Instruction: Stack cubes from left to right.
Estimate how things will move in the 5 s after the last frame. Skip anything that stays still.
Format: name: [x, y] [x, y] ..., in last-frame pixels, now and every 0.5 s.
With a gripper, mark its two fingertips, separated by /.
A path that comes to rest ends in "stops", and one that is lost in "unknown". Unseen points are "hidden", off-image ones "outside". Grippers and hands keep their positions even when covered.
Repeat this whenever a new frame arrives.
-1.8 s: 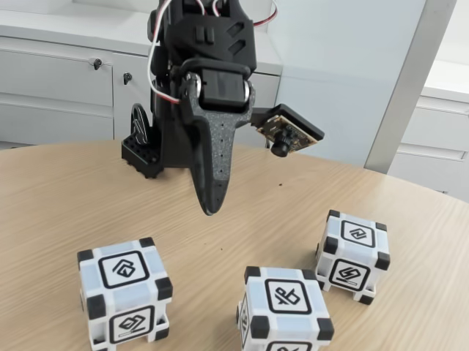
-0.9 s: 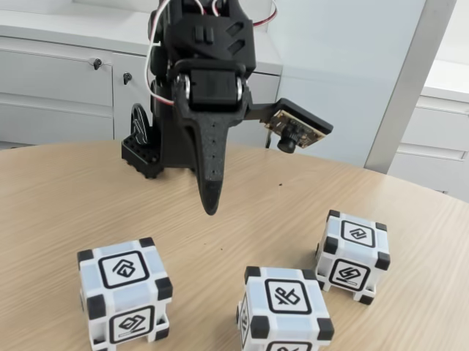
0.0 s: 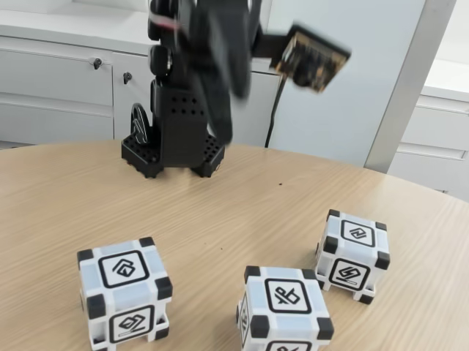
white cube with interlocking S symbol: [353, 256] [353, 256] [353, 256] [353, 256] [353, 256] [353, 256] [353, 256] [353, 256] [347, 255] [334, 253] [343, 238]
black robot gripper: [226, 143]/[241, 98] [259, 122]/[332, 56] [272, 166]/[369, 134] [286, 209]/[405, 213] [291, 219]/[414, 227] [297, 228]/[424, 238] [307, 230]/[438, 235] [311, 230]/[434, 240] [302, 237]/[398, 259] [302, 237]/[374, 264] [313, 222]/[383, 247]

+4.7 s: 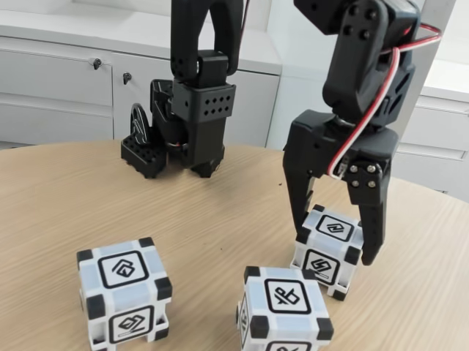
white cube with interlocking S symbol: [328, 252] [353, 229] [379, 207] [291, 210] [205, 210] [144, 208] [139, 223] [152, 216] [151, 212] [134, 210] [124, 210]
black robot gripper: [302, 237]/[366, 265] [321, 212]/[394, 235] [340, 187]/[422, 205] [271, 191]/[316, 211] [203, 192]/[214, 215] [154, 189]/[151, 214] [149, 203]/[147, 232] [158, 200]/[159, 227] [156, 197]/[157, 224] [141, 197]/[138, 223] [133, 197]/[127, 222]

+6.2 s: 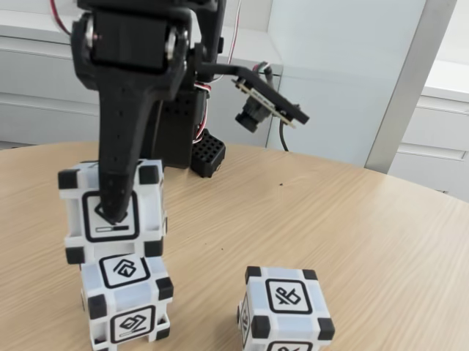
white cube with interlocking S symbol: [114, 210] [116, 230] [116, 239] stops
black robot gripper: [125, 196]/[113, 222] [127, 206]/[111, 240] [128, 207]/[113, 245] [156, 168]/[155, 197] [198, 166]/[219, 192] [235, 204]/[279, 239] [273, 242]/[340, 286] [277, 250]/[325, 308] [281, 258]/[309, 330] [282, 265]/[295, 344] [277, 272]/[283, 347]

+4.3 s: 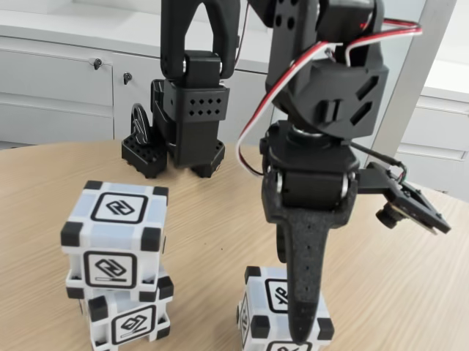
white cube with crossed loop symbol: [284, 317] [281, 314] [278, 310] [276, 306] [277, 297] [292, 285] [272, 241] [223, 175] [174, 110] [151, 88] [146, 97]
black robot gripper: [284, 263]/[300, 343] [279, 269]/[288, 346] [274, 276]/[276, 349] [271, 281]/[266, 348] [274, 276]/[265, 335] [284, 265]/[280, 312] [264, 219]/[255, 252] [221, 153]/[195, 171] [177, 86]/[136, 89] [158, 67]/[109, 65] [154, 78]/[105, 81]

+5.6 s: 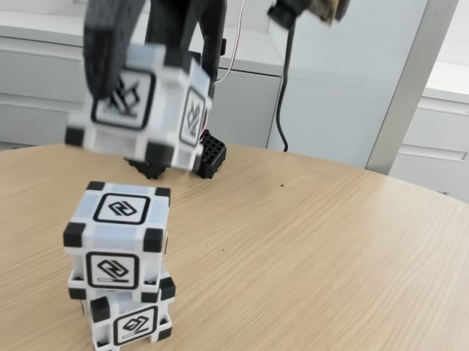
white cube with interlocking S symbol: [115, 239] [115, 239] [115, 239] [115, 239] [115, 239] [114, 237] [108, 226] [107, 224] [106, 226] [105, 230] [103, 233]
white cube with crossed loop symbol: [141, 107] [145, 126] [135, 115] [135, 143] [137, 149] [137, 165] [139, 157] [138, 156] [137, 160] [135, 167] [133, 173]
black robot gripper: [150, 92]/[100, 99] [156, 112]/[110, 126] [150, 100]/[93, 111] [150, 128]/[95, 144] [150, 133]/[98, 151] [149, 148]/[103, 170] [151, 143]/[108, 165] [149, 143]/[107, 165] outside outside outside

